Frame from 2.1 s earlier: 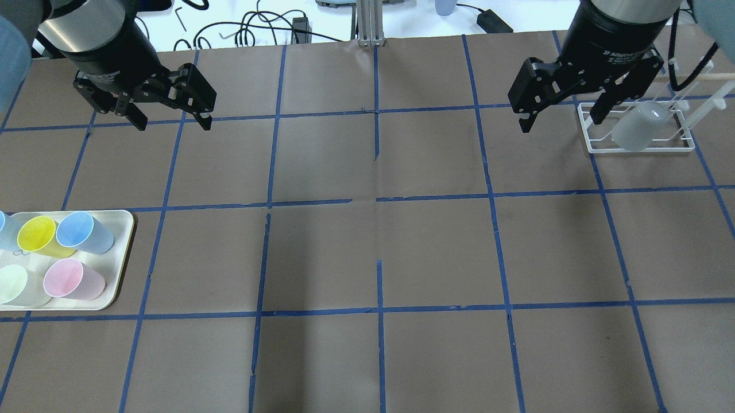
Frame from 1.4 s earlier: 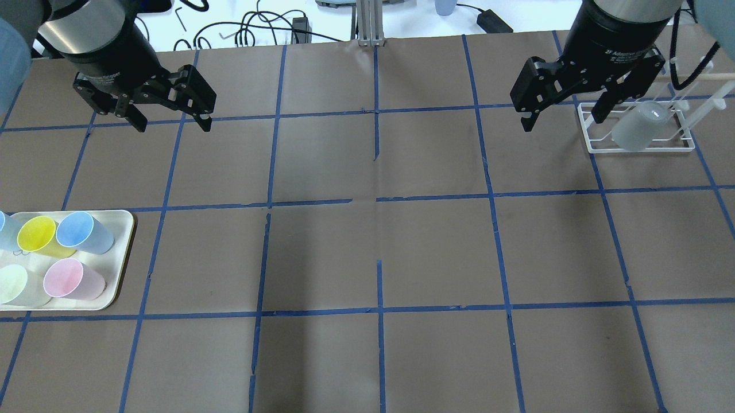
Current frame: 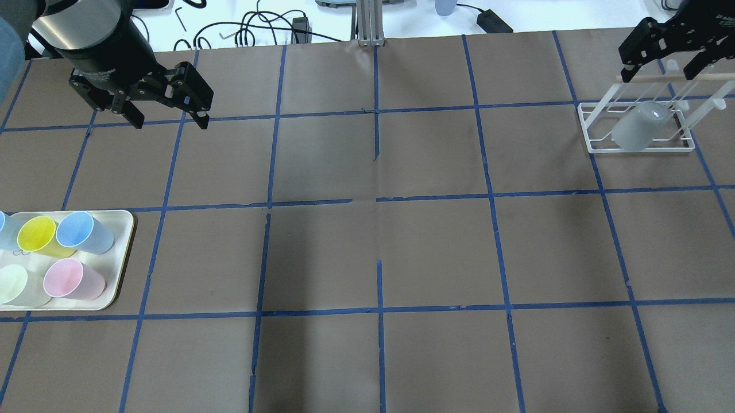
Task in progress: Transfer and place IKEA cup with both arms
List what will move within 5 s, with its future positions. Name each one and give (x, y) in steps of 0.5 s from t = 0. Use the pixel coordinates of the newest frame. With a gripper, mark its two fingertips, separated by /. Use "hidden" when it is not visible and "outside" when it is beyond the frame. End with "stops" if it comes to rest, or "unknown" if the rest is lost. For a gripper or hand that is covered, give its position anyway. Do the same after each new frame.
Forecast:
white plastic cup: (640, 125) (640, 125) (640, 125) (640, 125) (640, 125) (640, 125) (640, 125) (639, 126) (640, 124) (658, 117) (684, 109)
robot's right gripper: (626, 77)/(684, 75) (654, 86)/(705, 82) (656, 100)/(703, 96) (644, 111)/(689, 107) (638, 114)/(682, 111) (631, 117)/(674, 114) (628, 117)/(671, 115) (629, 119)/(662, 117) (631, 117)/(660, 115) (642, 104)/(672, 102) (678, 83)/(714, 81)

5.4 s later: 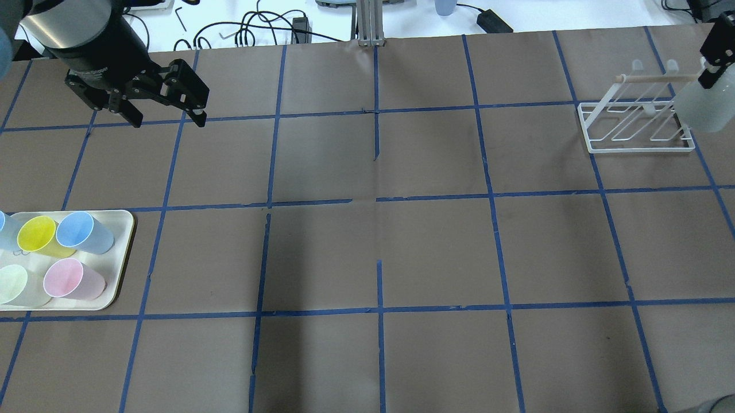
white plastic cup: (705, 102) (661, 118) (618, 134) (552, 137) (474, 123) (417, 105) (393, 99) (387, 99) (385, 100) (384, 101) (379, 104)
robot's left gripper: (142, 123)/(201, 122) (155, 130)/(202, 114) (178, 136)/(215, 110) (205, 133)/(234, 99) (243, 105)/(254, 57) (276, 90)/(278, 47) (306, 90)/(313, 57) (333, 100)/(345, 69) (345, 104)/(357, 72) (345, 95)/(357, 65) (348, 93)/(359, 65)
robot's right gripper: (704, 85)/outside (695, 126)/outside (626, 133)/(669, 130) (541, 126)/(578, 131) (472, 104)/(500, 122) (422, 83)/(438, 114) (405, 81)/(407, 121) (403, 79)/(404, 122) (402, 81)/(403, 123) (402, 81)/(403, 123) (396, 83)/(397, 125)

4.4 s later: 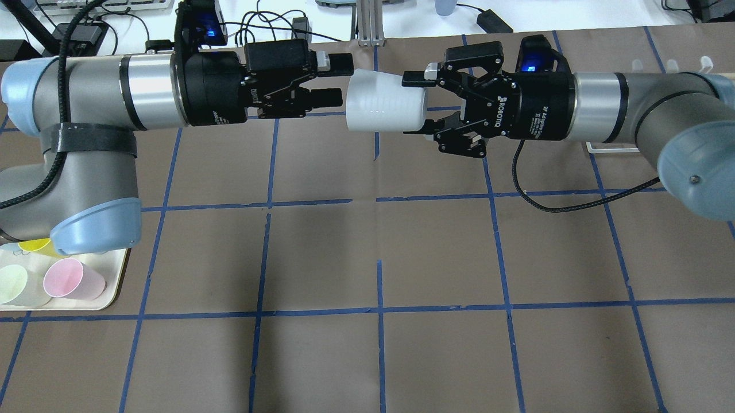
white plastic cup: (385, 101) (380, 104) (376, 106) (373, 107) (371, 104) (370, 95) (364, 88) (329, 76) (254, 94) (162, 122) (25, 159)
robot's left gripper: (345, 95)/(356, 65) (347, 94)/(359, 65) (359, 94)/(370, 71) (369, 91)/(376, 78) (373, 86)/(376, 81) (374, 84)/(375, 83) (370, 79)/(371, 78) (334, 61)/(335, 59) (290, 79)/(292, 78) (179, 113)/(181, 113) (42, 156)/(44, 157)
robot's right gripper: (402, 81)/(403, 123) (397, 83)/(399, 125) (388, 85)/(391, 127) (388, 84)/(390, 126) (388, 83)/(390, 125) (395, 71)/(397, 133) (394, 76)/(398, 137) (403, 135)/(428, 177) (457, 182)/(500, 201) (520, 175)/(577, 179) (550, 148)/(614, 147)

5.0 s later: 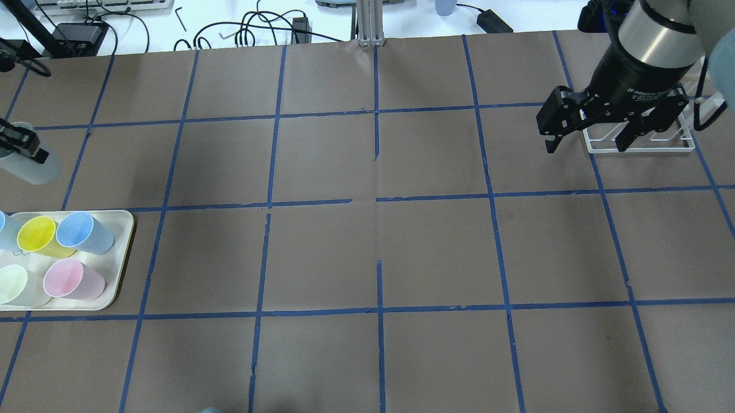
robot's left gripper: (43, 156)/(45, 156) outside outside outside outside outside outside outside outside outside (65, 162)/(119, 164)
robot's right gripper: (550, 148)/(614, 148) (532, 123)/(596, 120) (520, 113)/(584, 111) stops

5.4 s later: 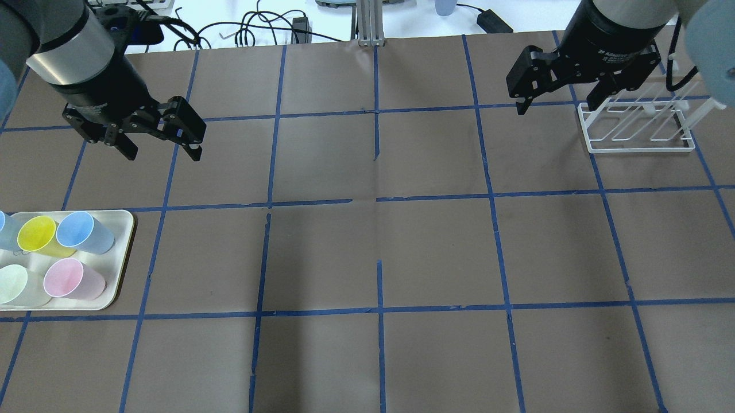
robot's left gripper: (135, 155)/(195, 155) (145, 130)/(205, 130) (149, 149)/(209, 150) (148, 154)/(209, 153) (146, 155)/(208, 152) (144, 156)/(207, 153) (142, 155)/(205, 152) (141, 154)/(203, 153) (140, 150)/(202, 150) stops

